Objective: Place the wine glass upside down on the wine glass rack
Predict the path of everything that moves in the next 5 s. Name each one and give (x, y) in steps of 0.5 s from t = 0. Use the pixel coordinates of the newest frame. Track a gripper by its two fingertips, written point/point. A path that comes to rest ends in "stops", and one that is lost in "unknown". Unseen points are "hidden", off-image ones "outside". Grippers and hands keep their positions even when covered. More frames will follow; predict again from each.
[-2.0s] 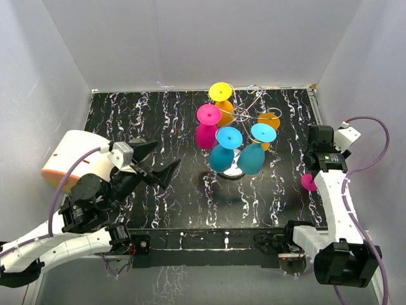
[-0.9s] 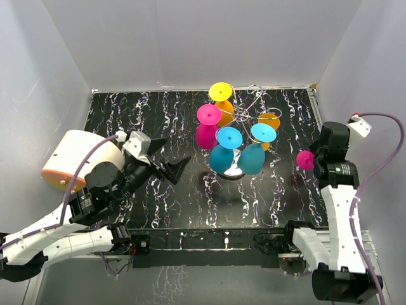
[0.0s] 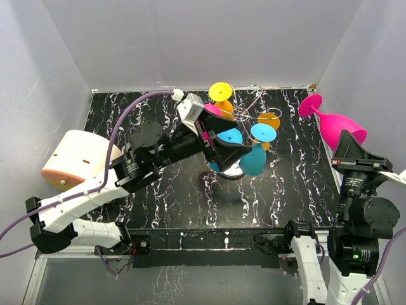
pink wine glass: (336, 126) (331, 116) (319, 116) (314, 114) (308, 113) (305, 112) (301, 113) (298, 115) (282, 120) (268, 140) (258, 162)
robot's left gripper: (238, 124)/(252, 147) (272, 114)/(286, 120) (283, 100)/(290, 98) (285, 96)/(290, 94) (287, 91)/(288, 91) (287, 89)/(288, 89) (286, 85)/(287, 85) (285, 86)/(285, 86) (272, 92)/(272, 93) (268, 128)/(269, 129) (267, 150)/(267, 152)
robot's right gripper: (346, 129)/(347, 130) (345, 126)/(345, 126) (333, 130)/(334, 129) (325, 131)/(326, 131) (319, 132)/(319, 132) (315, 133)/(315, 133) (307, 137)/(307, 136) (306, 137)/(312, 132) (324, 149)/(339, 146) (311, 137)/(329, 133) (290, 133)/(301, 131)

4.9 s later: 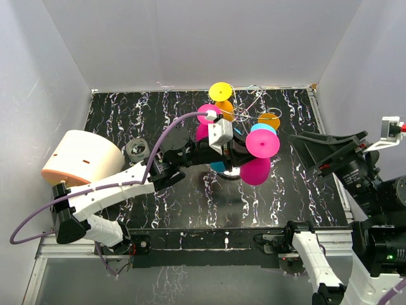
pink wine glass: (258, 161) (260, 164) (262, 166) (272, 161) (296, 155) (306, 129) (298, 113) (278, 115) (269, 119) (268, 119) (270, 121)
robot's left gripper: (267, 150)/(267, 152) (268, 155)/(268, 157) (271, 159)/(272, 161) (272, 152)/(272, 169) (259, 142)/(263, 168) (219, 131)/(233, 153) (181, 132)/(200, 148) (172, 137)/(192, 151) (178, 137)/(198, 151) stops
robot's right gripper: (291, 133)/(301, 131) (280, 140)/(287, 141) (273, 147)/(275, 148) (276, 146)/(277, 146) (301, 138)/(301, 139) (311, 112)/(312, 113) (295, 93)/(296, 94) (278, 96)/(278, 96) (270, 100)/(271, 101) (271, 101)/(271, 102) (273, 103)/(274, 104)

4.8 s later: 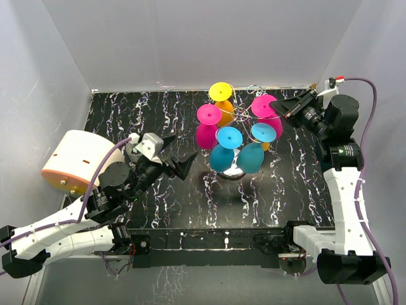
pink wine glass: (268, 120) (275, 122) (281, 121) (279, 122) (273, 125) (269, 128) stops
yellow-orange wine glass: (267, 128) (267, 128) (267, 128) (267, 128) (267, 128) (267, 128) (267, 128) (268, 128) (274, 126) (293, 117) (306, 104)
robot's left gripper: (176, 136)/(197, 151) (175, 135)/(196, 150) (175, 135)/(196, 150) (175, 135)/(196, 150) (175, 135)/(196, 150) (174, 138)/(195, 152) (164, 144)/(186, 156) (163, 145)/(184, 157) (159, 145)/(181, 157) (159, 144)/(182, 157) (171, 143)/(193, 160)
robot's right gripper: (272, 102)/(272, 103) (277, 103)/(278, 104) (282, 102)/(283, 103) (277, 102)/(277, 103) (276, 95)/(284, 103) (290, 95)/(302, 105) (285, 112)/(297, 119) (281, 124)/(287, 128) (282, 131)/(283, 132) (304, 117)/(305, 117) (327, 104)/(328, 105)

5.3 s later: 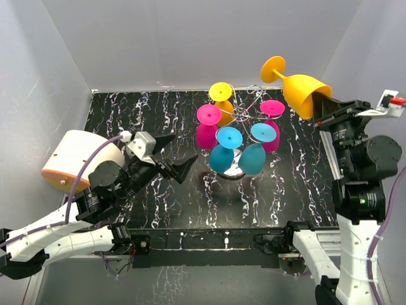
yellow-orange wine glass: (300, 91) (273, 106) (274, 115) (271, 117) (267, 115) (264, 116) (260, 115) (221, 101) (185, 107) (165, 133) (166, 140)
robot's left gripper: (176, 135)/(198, 154) (210, 121)/(226, 144) (240, 115)/(251, 127) (245, 101)/(250, 106) (245, 94)/(246, 97) (244, 92)/(244, 94) (243, 93)/(243, 94) (196, 78)/(197, 79) (173, 90)/(176, 91) (163, 119)/(167, 120) (168, 127)/(171, 128)
robot's right gripper: (315, 91)/(317, 92) (286, 100)/(287, 99) (290, 107)/(290, 106) (284, 109)/(285, 108) (276, 111)/(276, 110) (272, 115)/(273, 114) (269, 120)/(271, 117) (267, 126)/(276, 115) (263, 115)/(267, 110) (249, 99)/(252, 101) (179, 127)/(187, 128)

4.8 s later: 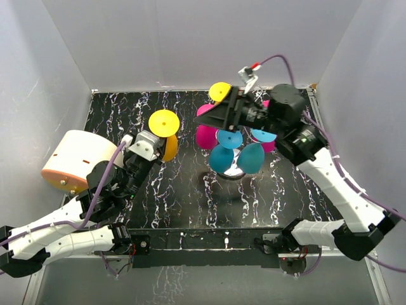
yellow-orange wine glass: (166, 138) (166, 143) (166, 145) (168, 133) (170, 103) (221, 62) (246, 59) (240, 80) (243, 89) (244, 92) (247, 98)
robot's left gripper: (167, 125)/(170, 126) (166, 131)/(169, 133) (170, 134)/(173, 136) (157, 129)/(173, 140) (133, 122)/(159, 138) (149, 129)/(173, 147) (147, 131)/(171, 146) (145, 130)/(172, 141) (142, 129)/(169, 140) stops
robot's right gripper: (196, 118)/(203, 120) (170, 132)/(176, 132) (169, 127)/(170, 127) (165, 119)/(166, 119) (163, 90)/(164, 90) (219, 45)/(220, 45) (244, 42)/(245, 43) (240, 61)/(240, 61) (244, 69)/(244, 70) (245, 73)/(246, 74) (245, 80)/(246, 80)

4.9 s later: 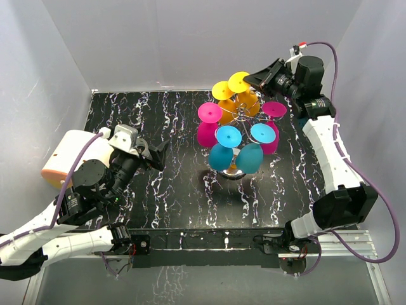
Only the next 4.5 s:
yellow-orange wine glass: (246, 97) (250, 101) (259, 102) (265, 101) (264, 101) (259, 103) (253, 107) stops
robot's left gripper: (142, 128)/(170, 139) (141, 128)/(168, 139) (141, 128)/(169, 139) (143, 129)/(171, 140) (143, 128)/(171, 140) (145, 128)/(173, 140) (147, 129)/(175, 140) (147, 130)/(175, 140) (144, 131)/(172, 139) (130, 132)/(160, 137)
robot's right gripper: (245, 78)/(246, 78) (248, 82)/(248, 83) (258, 83)/(259, 83) (262, 82)/(263, 83) (259, 84)/(260, 84) (257, 80)/(261, 84) (255, 76)/(266, 84) (266, 72)/(282, 83) (306, 115)/(324, 129) (330, 145)/(349, 160)

